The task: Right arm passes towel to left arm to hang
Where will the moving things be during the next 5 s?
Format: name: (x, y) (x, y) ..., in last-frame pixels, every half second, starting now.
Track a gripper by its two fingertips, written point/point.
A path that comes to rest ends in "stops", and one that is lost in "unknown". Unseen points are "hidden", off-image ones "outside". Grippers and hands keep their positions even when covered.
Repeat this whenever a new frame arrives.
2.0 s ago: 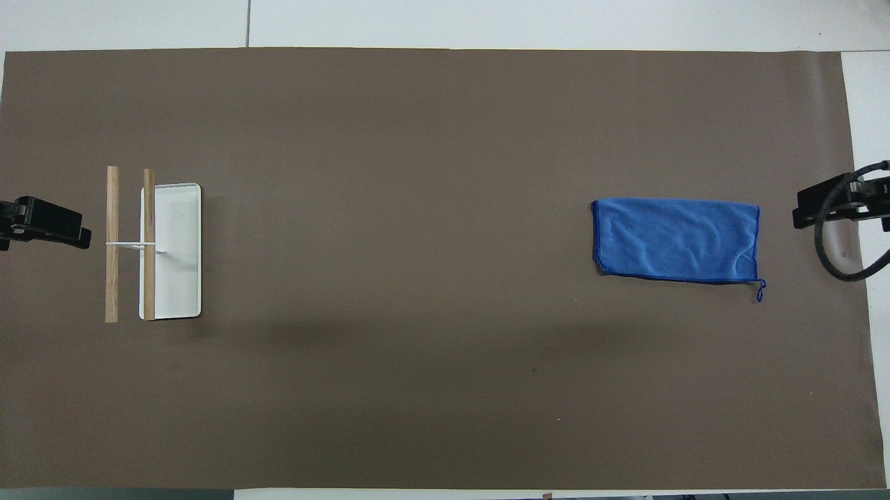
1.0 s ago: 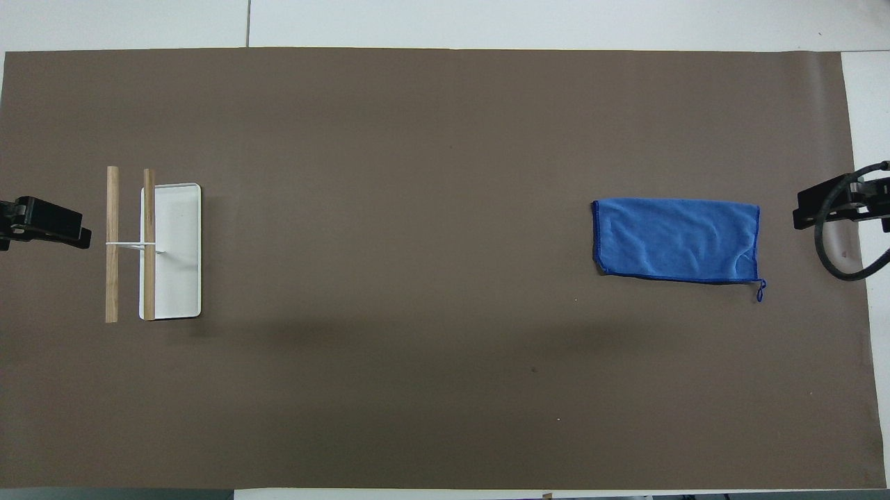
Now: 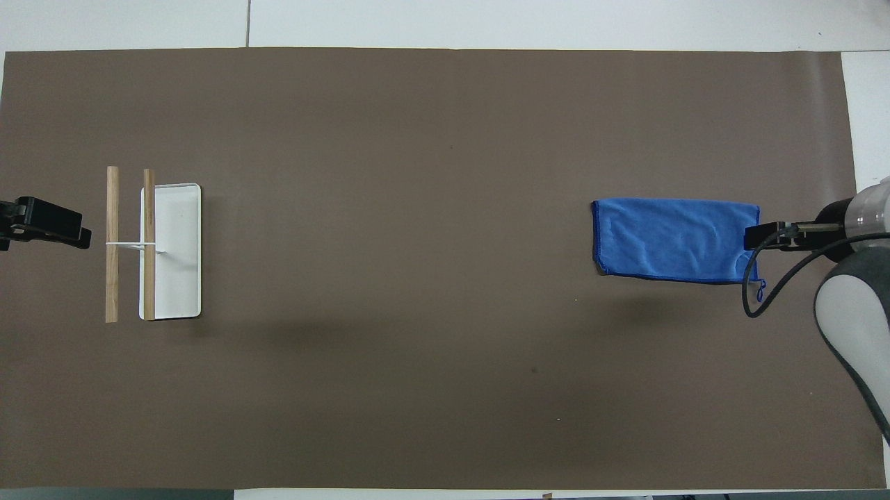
blue towel: (677, 240) (677, 240) (677, 240) (677, 240) (674, 239) (674, 208) (602, 185) (466, 197) (406, 190) (347, 194) (356, 194)
robot's left gripper: (81, 239)/(5, 243) (81, 239)/(5, 243) (81, 239)/(5, 243) (81, 239)/(5, 243) (81, 239)/(5, 243) (81, 239)/(5, 243) (81, 239)/(5, 243) (126, 237)/(55, 250) (235, 209)/(192, 260) (301, 190)/(285, 255) (336, 165)/(338, 229)
robot's right gripper: (811, 243)/(747, 242) (763, 247)/(711, 246) (740, 245)/(691, 243) (729, 253)/(684, 250) (708, 249)/(701, 249) (709, 212)/(705, 212) (622, 187)/(619, 186) (487, 182)/(485, 178) (432, 164)/(431, 159) (371, 180)/(371, 175) (372, 180)/(372, 175)

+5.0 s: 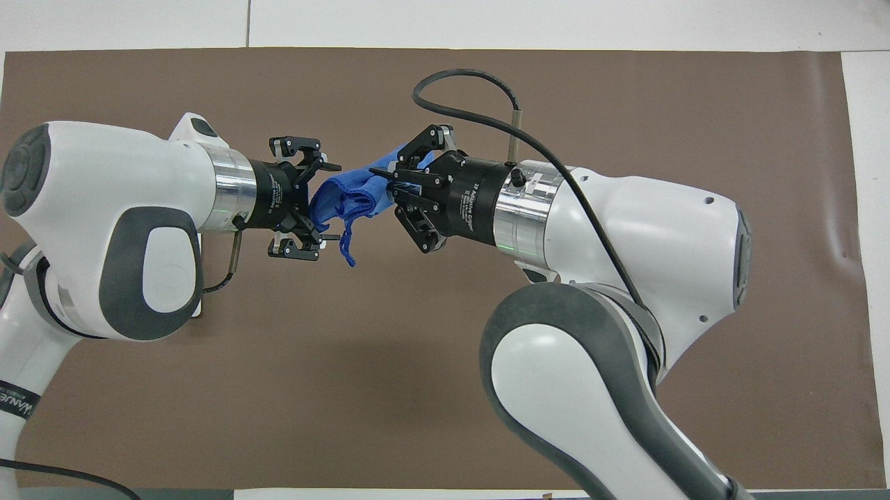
blue towel: (356, 194) (353, 190) (348, 190) (281, 193) (238, 204) (172, 205) (128, 215) (112, 227) (120, 231) (143, 229) (145, 229)
robot's left gripper: (335, 166)/(336, 230) (339, 174)/(340, 195) (320, 183)/(320, 185) (267, 180)/(267, 182) (201, 198)/(200, 200) (132, 199)/(132, 201) (56, 205)/(57, 207) (38, 228)/(39, 230) (37, 235)/(42, 246) outside/(17, 251) (63, 143)/(52, 206)
robot's right gripper: (374, 179)/(374, 174) (368, 179)/(368, 175) (370, 181)/(370, 175) (419, 194)/(409, 136) (610, 185)/(563, 154) (723, 193)/(659, 185) (816, 197)/(738, 191) (861, 207)/(778, 199) stops

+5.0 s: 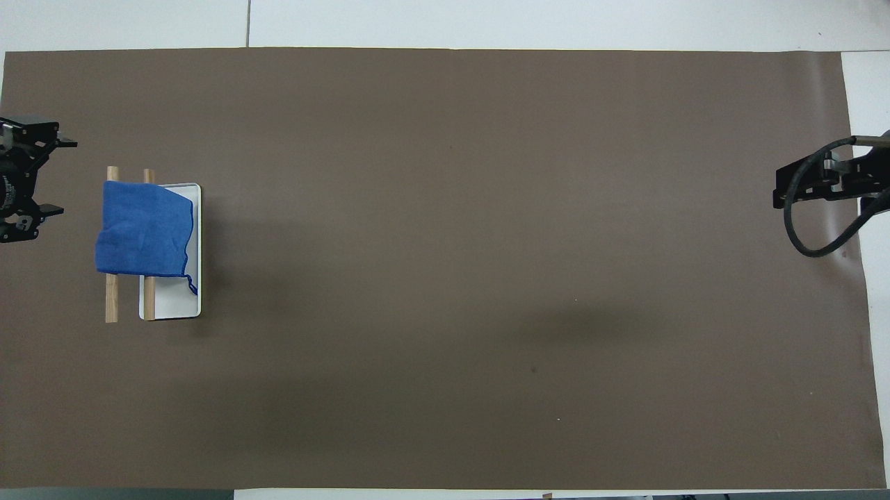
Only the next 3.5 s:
robot's left gripper: (68, 143)/(54, 204) (88, 153)/(26, 182) (86, 192)/(11, 205) (77, 240)/outside stops

